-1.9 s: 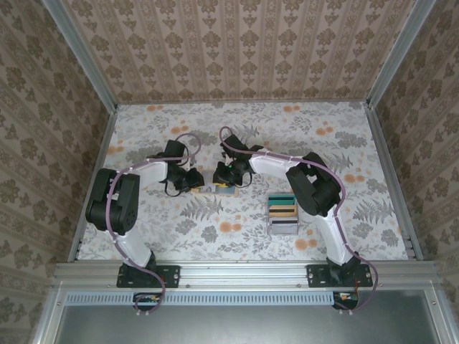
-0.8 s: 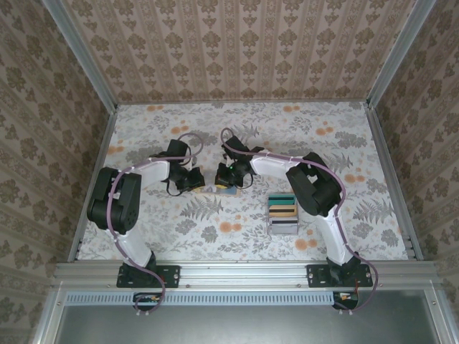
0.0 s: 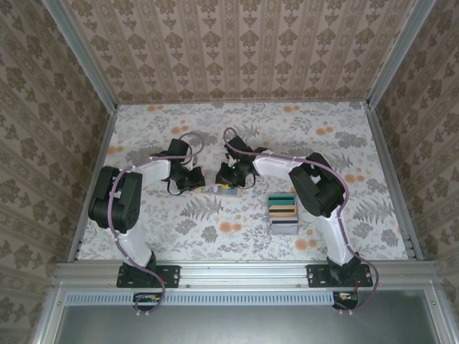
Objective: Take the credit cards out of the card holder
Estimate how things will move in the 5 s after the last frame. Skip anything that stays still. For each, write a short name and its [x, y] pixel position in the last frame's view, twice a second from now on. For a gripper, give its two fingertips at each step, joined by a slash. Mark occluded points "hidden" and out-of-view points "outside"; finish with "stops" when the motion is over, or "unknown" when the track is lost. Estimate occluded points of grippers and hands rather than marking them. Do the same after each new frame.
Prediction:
white credit card: [211, 182] [211, 182] [211, 182] [216, 183] [218, 183] [218, 183] [217, 183] [232, 177] [247, 176] [264, 197] [281, 218]
robot's left gripper: [202, 187]/[203, 186] [202, 187]/[203, 186] [202, 187]/[203, 186] [202, 187]/[203, 186] [202, 187]/[203, 186] [203, 187]/[204, 187] [203, 187]/[204, 187] [203, 187]/[204, 187] [197, 177]/[209, 173] [187, 166]/[207, 160] [185, 170]/[204, 164]
robot's right gripper: [218, 184]/[221, 185] [216, 184]/[219, 185] [217, 184]/[217, 184] [226, 185]/[226, 185] [223, 184]/[226, 185] [221, 184]/[224, 185] [225, 185]/[225, 185] [235, 181]/[235, 181] [245, 173]/[246, 173] [272, 188]/[272, 188] [291, 213]/[291, 212]

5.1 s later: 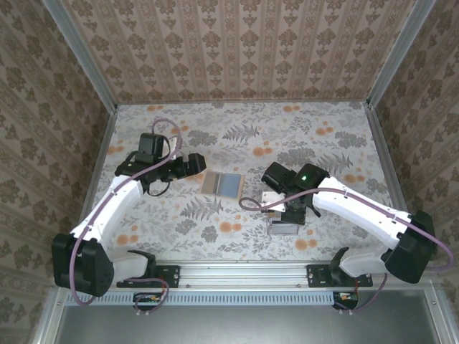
robot's left gripper: [184, 171]/[204, 165] [183, 172]/[203, 165] [182, 174]/[202, 167] [182, 176]/[202, 169] [186, 178]/[201, 172] [193, 183]/[203, 179] [196, 182]/[205, 179] [197, 185]/[206, 181] [198, 186]/[207, 183] [203, 185]/[213, 181] [203, 182]/[222, 177]
robot's right gripper: [290, 214]/[290, 213] [286, 218]/[286, 217] [284, 218]/[284, 214] [268, 200]/[269, 198] [238, 189]/[238, 189] [241, 189]/[242, 189] [238, 186]/[239, 186] stops

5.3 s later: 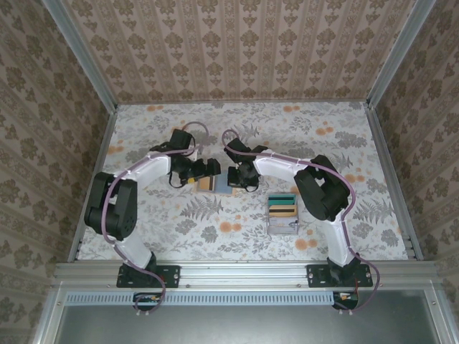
robot's left gripper: [197, 180]/[218, 174] [197, 174]/[201, 173] [197, 181]/[197, 181] stops
robot's right gripper: [235, 186]/[236, 186] [227, 176]/[229, 176] [213, 173]/[215, 174] [212, 178]/[214, 179] [213, 180]/[216, 181] [214, 182]/[217, 182] [214, 181]/[218, 182] [213, 182]/[217, 184] [215, 183]/[216, 183] [221, 184]/[222, 184] [218, 182]/[222, 183]

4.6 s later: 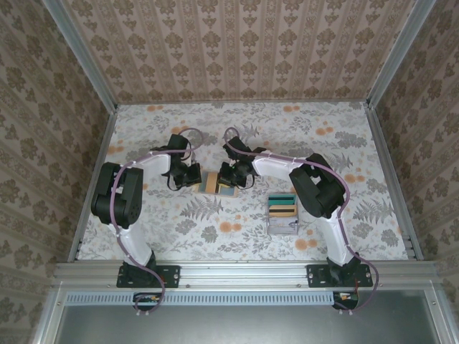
orange credit card: [212, 183] [212, 182] [210, 182] [213, 183] [229, 176] [245, 170] [259, 186] [273, 203] [281, 213] stops
robot's left gripper: [199, 183]/[199, 183] [199, 183]/[199, 183] [199, 183]/[199, 183] [199, 183]/[199, 183] [199, 183]/[199, 183] [197, 172]/[200, 171] [184, 166]/[203, 160] [178, 171]/[197, 165] stops
robot's right gripper: [221, 184]/[222, 184] [217, 181]/[221, 183] [216, 182]/[218, 183] [222, 182]/[222, 183] [233, 179]/[234, 179] [247, 167]/[248, 167] [279, 197]/[279, 197] [284, 208]/[284, 208] [284, 209]/[284, 208] [281, 207]/[281, 206] [277, 206]/[279, 198]

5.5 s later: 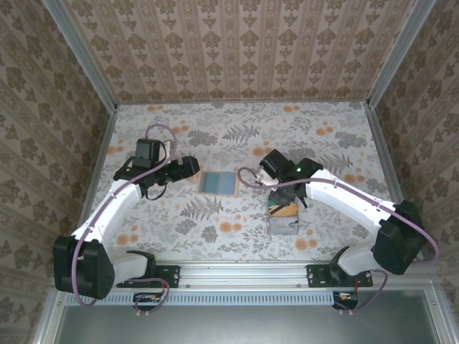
robot's left gripper: [177, 174]/[196, 167] [177, 174]/[196, 167] [177, 174]/[197, 167] [178, 175]/[197, 167] [178, 175]/[197, 167] [179, 176]/[198, 168] [179, 176]/[198, 168] [179, 176]/[198, 168] [179, 176]/[198, 168] [179, 176]/[198, 168] [185, 180]/[197, 174]
robot's right gripper: [279, 196]/[283, 190] [278, 195]/[282, 191] [283, 199]/[287, 195] [289, 201]/[294, 197] [288, 194]/[306, 191] [286, 200]/[301, 203] [286, 201]/[300, 205] [280, 201]/[293, 205] [285, 204]/[297, 208] [284, 199]/[296, 202] [250, 182]/[251, 182]

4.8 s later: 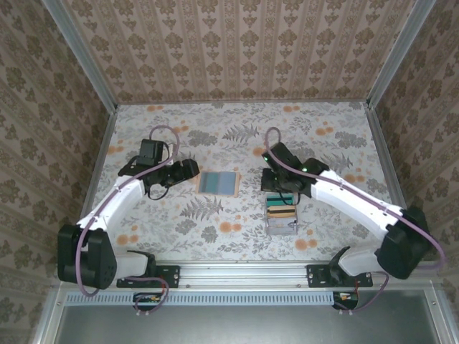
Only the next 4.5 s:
robot's left gripper: [182, 177]/[197, 171] [190, 184]/[199, 180] [195, 181]/[203, 177] [198, 184]/[205, 181] [200, 184]/[207, 182] [203, 182]/[214, 178] [202, 183]/[219, 176] [212, 180]/[225, 175] [218, 177]/[226, 173] [201, 176]/[201, 176]
robot's right gripper: [267, 183]/[268, 183] [235, 181]/[235, 181] [234, 184]/[234, 184] [234, 185]/[235, 185] [234, 185]/[235, 185] [234, 185]/[235, 185] [234, 185]/[235, 185] [238, 177]/[238, 177] [242, 169]/[243, 169] [220, 172]/[222, 173]

